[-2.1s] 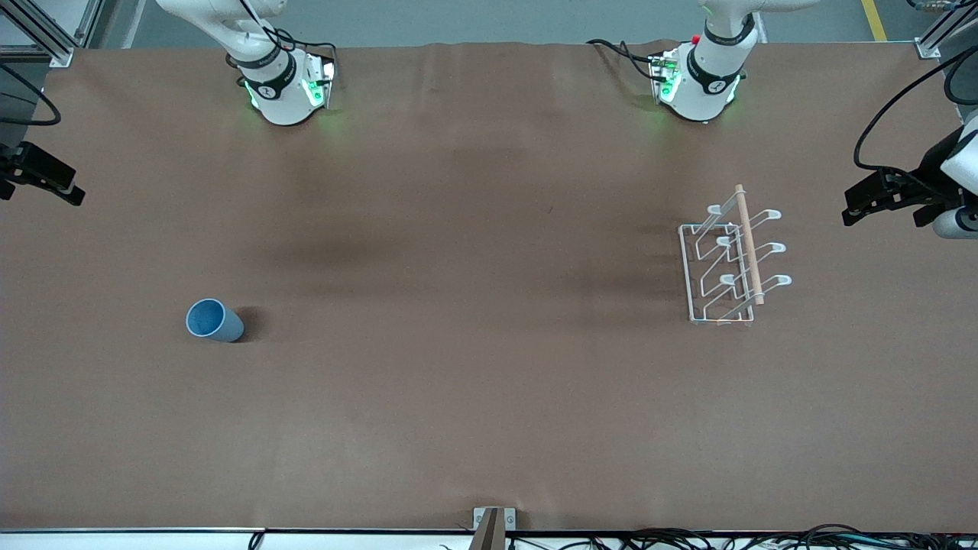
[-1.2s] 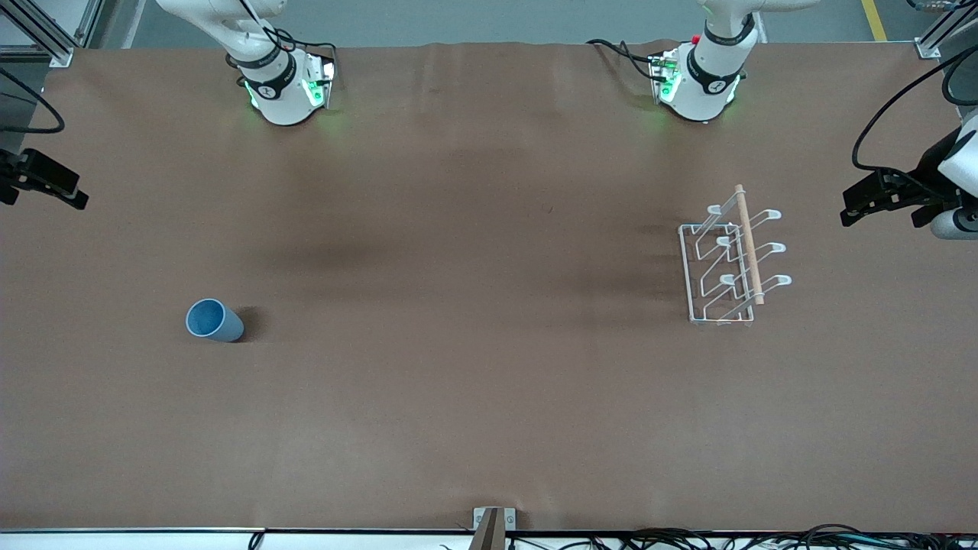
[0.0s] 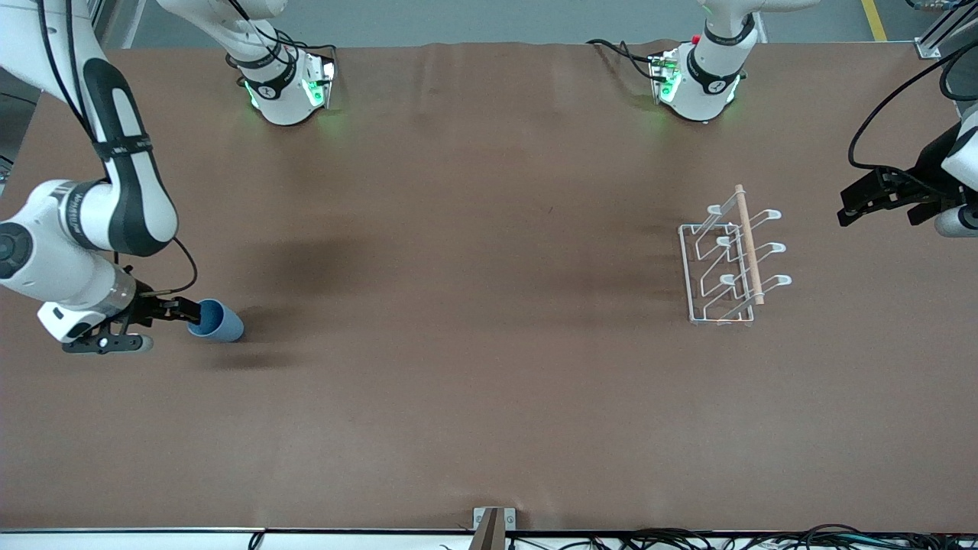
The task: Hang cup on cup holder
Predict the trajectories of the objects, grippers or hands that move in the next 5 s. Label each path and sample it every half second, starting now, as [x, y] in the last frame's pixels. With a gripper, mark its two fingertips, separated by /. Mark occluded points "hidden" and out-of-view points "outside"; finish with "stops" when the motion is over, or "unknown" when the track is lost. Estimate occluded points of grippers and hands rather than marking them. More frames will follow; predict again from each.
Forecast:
blue cup: [214, 321] [214, 321] [214, 321] [218, 321] [261, 303] [380, 253] [473, 214] [521, 192] [521, 192] [521, 192] hidden
robot's left gripper: [844, 221]/[909, 219] [845, 226]/[911, 225] [843, 226]/[909, 225] [837, 226]/[904, 226] [835, 226]/[901, 227] [832, 228]/[899, 229] [768, 215]/[829, 244] [645, 169]/[687, 213] [543, 147]/[567, 196] [514, 164]/[536, 213] [504, 178]/[519, 218]
robot's right gripper: [149, 321]/[193, 319] [168, 323]/[210, 321] [189, 326]/[205, 326] [189, 324]/[191, 324] [239, 307]/[241, 307] [371, 260]/[372, 260] [467, 210]/[468, 209] [508, 191]/[508, 191] stops

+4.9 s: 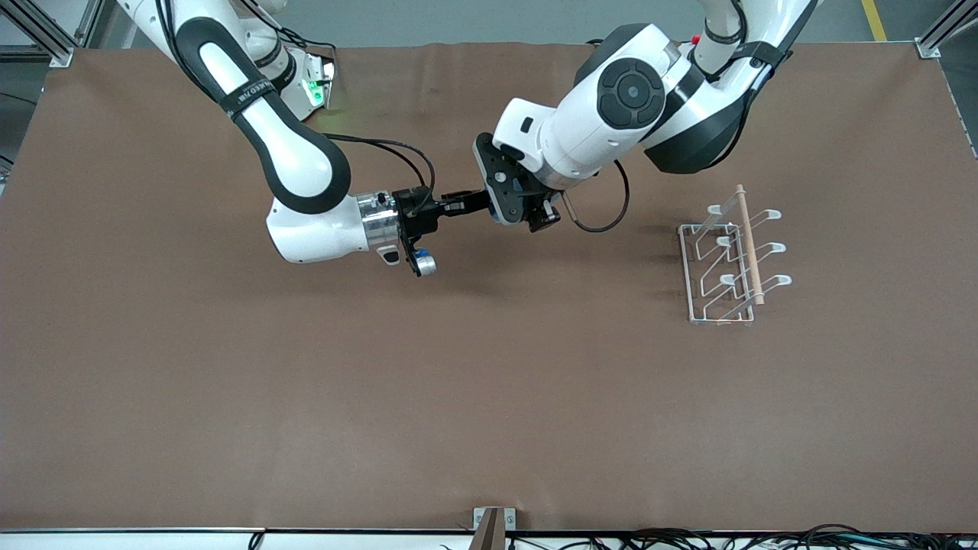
blue cup: hidden hidden [631, 228] [663, 242] [724, 268] [753, 280] hidden hidden hidden hidden [711, 287]
robot's left gripper: [504, 175]/[520, 218] [506, 179]/[521, 220] [562, 201]/[578, 241] [669, 223]/[679, 262] [740, 257]/[743, 297] [759, 271]/[758, 310] [752, 261]/[751, 298] [742, 255]/[745, 299] [738, 262]/[767, 294] [743, 261]/[795, 278] [751, 256]/[813, 263]
robot's right gripper: [507, 193]/[508, 193] [506, 193]/[511, 193] [454, 229]/[467, 234] [323, 285]/[348, 290] [172, 300]/[214, 305] [93, 243]/[144, 248] outside/[62, 216] [1, 209]/[67, 217] [10, 201]/[72, 211] stops

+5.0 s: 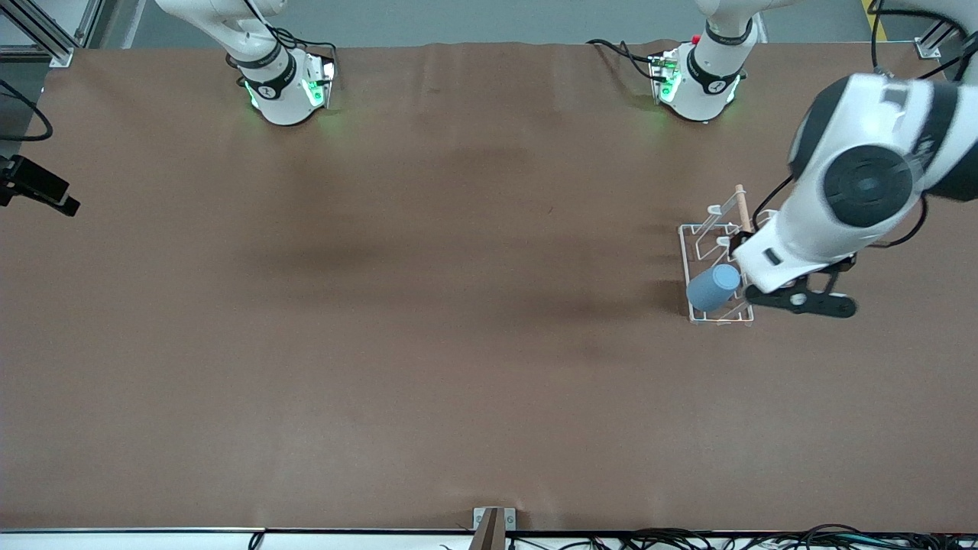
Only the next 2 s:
robot's left gripper: [749, 257]/[811, 265] [840, 220]/[907, 214] [845, 174]/[914, 171] [834, 200]/[901, 199] [836, 199]/[902, 195]

